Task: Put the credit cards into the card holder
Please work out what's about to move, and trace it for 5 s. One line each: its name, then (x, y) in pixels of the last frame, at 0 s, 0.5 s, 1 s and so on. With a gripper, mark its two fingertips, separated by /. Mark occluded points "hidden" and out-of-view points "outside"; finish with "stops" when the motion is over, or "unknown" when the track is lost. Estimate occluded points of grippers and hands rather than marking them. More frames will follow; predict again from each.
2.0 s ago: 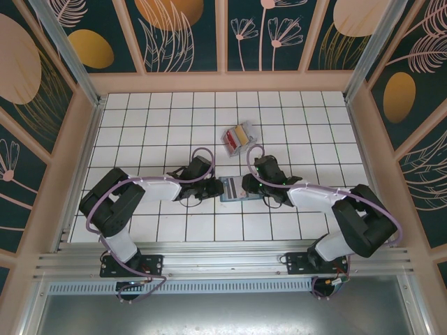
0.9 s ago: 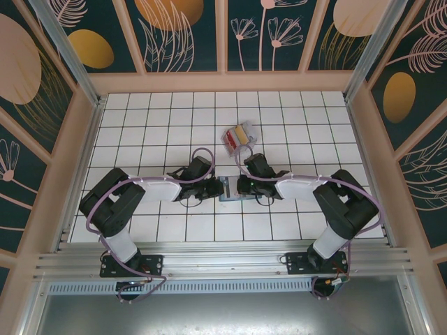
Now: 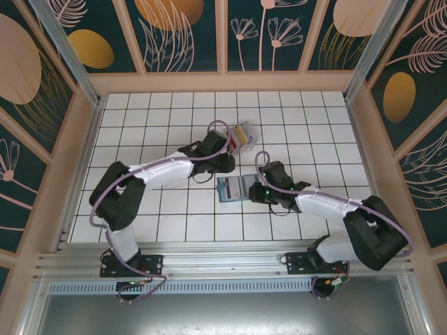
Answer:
white card with black stripe: (233, 188) (232, 191) (236, 195) (240, 194) stops
robot's left gripper: (224, 164)/(231, 164) (218, 179)/(224, 179) (221, 199)/(226, 199) (237, 209)/(243, 209) (221, 174)/(232, 173) (204, 150)/(214, 146) (220, 147)/(229, 144) (220, 148)/(228, 144) (224, 144)/(232, 140) stops
robot's right gripper: (251, 193)/(253, 194) (253, 201)/(255, 201) (243, 181)/(245, 181) (237, 179)/(239, 179) (248, 154)/(251, 154) (256, 125)/(263, 127) (251, 128)/(259, 129) (249, 132)/(257, 133) stops

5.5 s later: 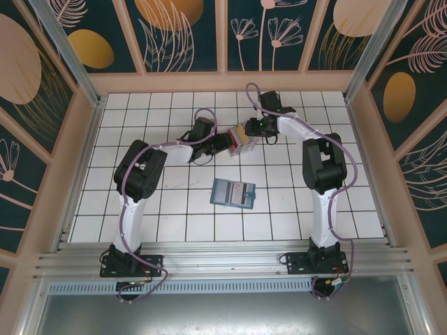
white patterned credit card: (248, 133) (249, 132) (249, 131) (250, 130) (250, 129) (250, 128) (246, 157) (242, 186) (242, 190) stops
robot's left gripper: (223, 146)/(231, 142) (223, 146)/(230, 142) (223, 146)/(230, 142) (223, 146)/(231, 142) (222, 147)/(230, 143) (216, 148)/(225, 144) (197, 186)/(206, 183) (201, 202)/(209, 200) (209, 203)/(217, 200) (218, 204)/(226, 202) (211, 193)/(220, 191)
robot's right gripper: (249, 132)/(258, 132) (250, 130)/(259, 131) (251, 128)/(260, 129) (253, 126)/(256, 126) (254, 121)/(255, 121) (254, 125)/(256, 125) (252, 175)/(253, 176) (246, 192)/(247, 192) (246, 192)/(247, 193) (246, 188)/(247, 188) (247, 188)/(248, 188)

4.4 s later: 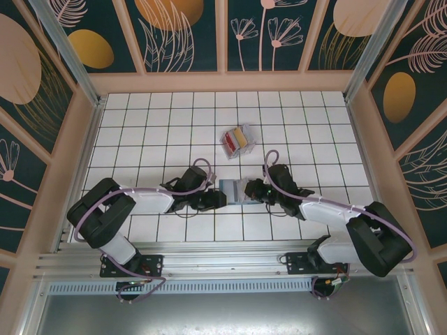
robot's left gripper: (219, 204)/(226, 202) (211, 194)/(220, 193) (211, 192)/(218, 191) (212, 192)/(217, 192) (213, 192)/(216, 192) (213, 192)/(216, 192) (215, 191)/(217, 191) (216, 191)/(218, 190) stops
robot's right gripper: (246, 188)/(247, 189) (247, 188)/(248, 188) (245, 188)/(246, 189) (243, 187)/(244, 187) (238, 185)/(239, 185) (237, 185)/(239, 186) (240, 185)/(248, 186) (243, 180)/(252, 181) (244, 181)/(249, 181) (240, 181)/(245, 181) (234, 186)/(240, 185)

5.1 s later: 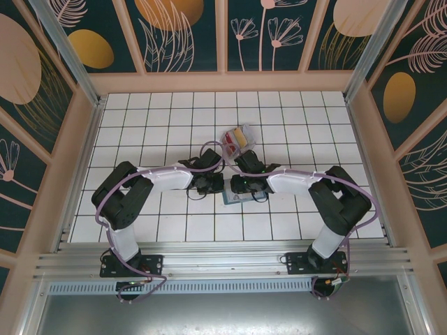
robot's left gripper: (219, 190)/(221, 189) (221, 188)/(224, 187) (228, 179)/(232, 178) (243, 185)/(245, 184) (243, 189)/(245, 189) stops
robot's right gripper: (235, 186)/(240, 185) (247, 180)/(254, 180) (250, 190)/(257, 190) (259, 190)/(266, 191) (259, 189)/(266, 191) (259, 187)/(266, 189) (259, 187)/(266, 189) (259, 188)/(266, 190) (258, 190)/(265, 192) (257, 191)/(264, 192) (248, 186)/(255, 187)

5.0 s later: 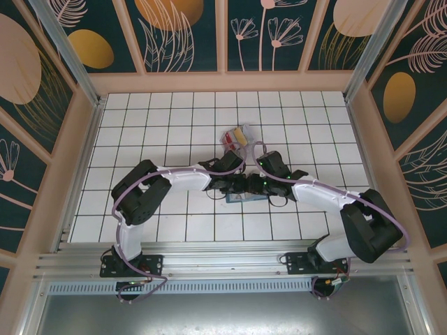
white card with black stripe: (249, 186) (238, 185) hidden hidden hidden hidden (236, 188) (236, 188) hidden hidden hidden
robot's left gripper: (243, 188)/(245, 188) (228, 184)/(233, 182) (226, 186)/(230, 184) (215, 181)/(219, 179) (210, 179)/(214, 176) (210, 180)/(214, 177) (210, 180)/(215, 178) (211, 181)/(216, 178) (210, 181)/(215, 178) (221, 167)/(226, 165) (224, 175)/(229, 174)
robot's right gripper: (247, 186)/(254, 187) (239, 183)/(245, 184) (236, 184)/(242, 185) (234, 184)/(245, 184) (225, 188)/(240, 185) (231, 187)/(240, 185) (242, 184)/(249, 184) (244, 181)/(253, 182) (232, 182)/(242, 183) (252, 177)/(263, 178) (261, 188)/(270, 190)

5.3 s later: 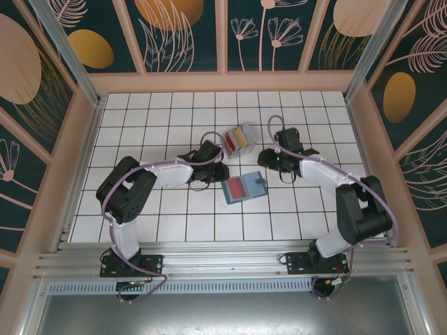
white patterned credit card: (246, 135) (246, 135) (246, 135) (246, 135) (247, 135) (248, 134) (248, 132) (249, 129) (250, 125) (251, 140) (254, 166)
robot's left gripper: (220, 176)/(226, 175) (216, 150)/(223, 148) (220, 144)/(228, 141) (221, 145)/(228, 142) (222, 145)/(229, 142) (222, 145)/(229, 142) (222, 145)/(229, 142) (222, 145)/(229, 142) (218, 144)/(226, 141) (209, 141)/(217, 139) (207, 179)/(214, 177)
robot's right gripper: (262, 160)/(272, 163) (251, 129)/(263, 131) (248, 133)/(259, 135) (247, 134)/(259, 135) (250, 131)/(261, 132) (252, 130)/(258, 131) (252, 130)/(254, 130) (253, 127)/(253, 127) (254, 115)/(254, 115) (257, 136)/(257, 136) (259, 180)/(259, 180)

